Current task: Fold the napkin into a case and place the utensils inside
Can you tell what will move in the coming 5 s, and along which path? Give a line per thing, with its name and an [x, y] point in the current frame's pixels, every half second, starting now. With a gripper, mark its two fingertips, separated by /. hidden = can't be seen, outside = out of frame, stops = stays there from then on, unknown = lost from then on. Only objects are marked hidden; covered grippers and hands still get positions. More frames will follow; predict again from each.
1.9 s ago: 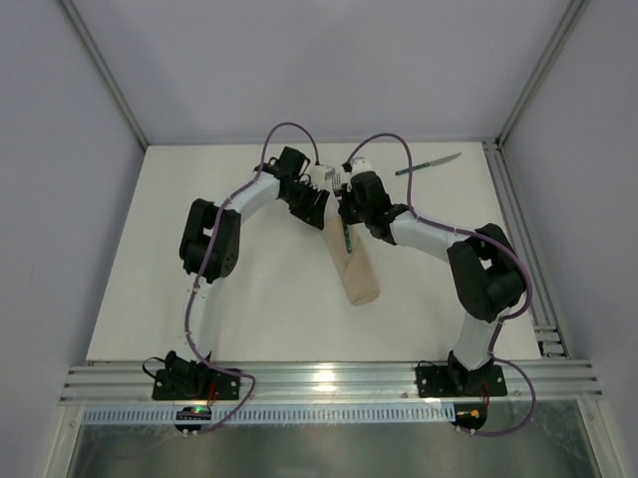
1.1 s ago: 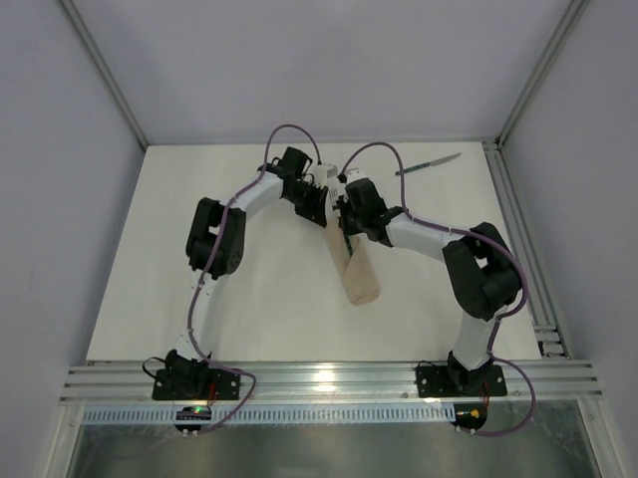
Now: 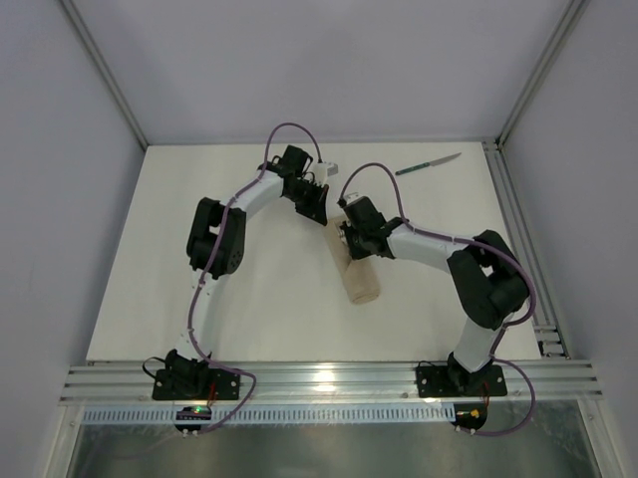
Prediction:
green-handled knife: [429, 164] [429, 164] [429, 164] [429, 164] [429, 164] [429, 166] [431, 172] [431, 173] [431, 173] [437, 189] [442, 242]
robot's left gripper: [326, 224]/[326, 224] [326, 224]/[326, 224] [325, 224]/[328, 225] [316, 218]/[325, 224] [314, 212]/[323, 218] [311, 215]/[319, 222] stops
robot's right gripper: [353, 252]/[354, 252] [354, 253]/[356, 253] [354, 198]/[384, 197] [413, 136]/[433, 152] [404, 145]/[410, 151] [412, 160]/[415, 166] [425, 182]/[430, 187] [432, 157]/[455, 158] [429, 186]/[455, 182] [443, 199]/[443, 199] [439, 250]/[447, 249]

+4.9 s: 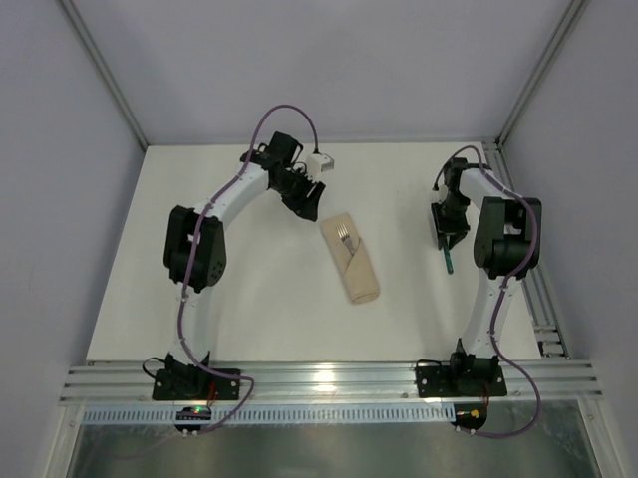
green-handled knife: [443, 240] [440, 246] [397, 228] [360, 228] [337, 233] [339, 240] [340, 248] [342, 254] [346, 261] [349, 266] [352, 271]
robot's left gripper: [309, 212]/[317, 220] [308, 211]/[316, 219] [309, 219]/[318, 226] [316, 222]/[324, 228] [318, 224]/[327, 229] [325, 227]/[325, 227] stops
robot's right gripper: [440, 249]/[448, 249] [441, 251]/[444, 251] [404, 227]/[406, 226] [332, 218]/[334, 218] [335, 230]/[337, 229] [337, 236]/[339, 235] [337, 245]/[339, 244] [339, 250]/[341, 249] [344, 265]/[346, 264] [344, 267]/[347, 266] [332, 243]/[338, 240]

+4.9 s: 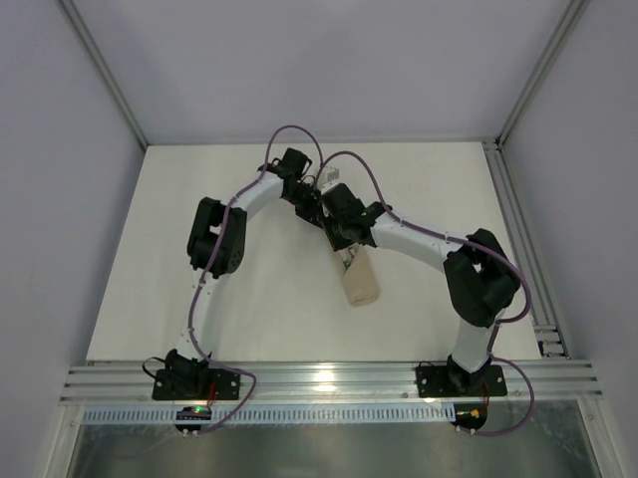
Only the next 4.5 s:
beige folded napkin: [351, 261] [351, 261] [351, 261] [351, 261] [352, 257] [375, 242] [406, 224] [433, 214] stops
green-handled fork: [355, 262] [355, 262] [355, 262] [355, 262] [355, 258] [377, 244] [407, 228] [432, 217] stops
green-handled knife: [352, 271] [352, 271] [352, 272] [352, 272] [352, 268] [372, 249] [400, 226] [426, 215] stops
robot's left gripper: [326, 228]/[326, 228] [326, 228]/[326, 228] [320, 219]/[325, 223] [303, 209]/[309, 214] [286, 219]/[292, 222] [263, 215]/[269, 219] [251, 211]/[257, 215] [248, 212]/[254, 216] [235, 207]/[251, 218] [192, 238]/[222, 251]
robot's right gripper: [333, 244]/[339, 241] [334, 245]/[340, 242] [348, 218]/[360, 215] [348, 231]/[355, 230] [352, 230]/[352, 230] [388, 215]/[388, 215] [427, 207]/[427, 207] [455, 197]/[459, 204] [483, 183]/[504, 203] [517, 228]/[538, 255]

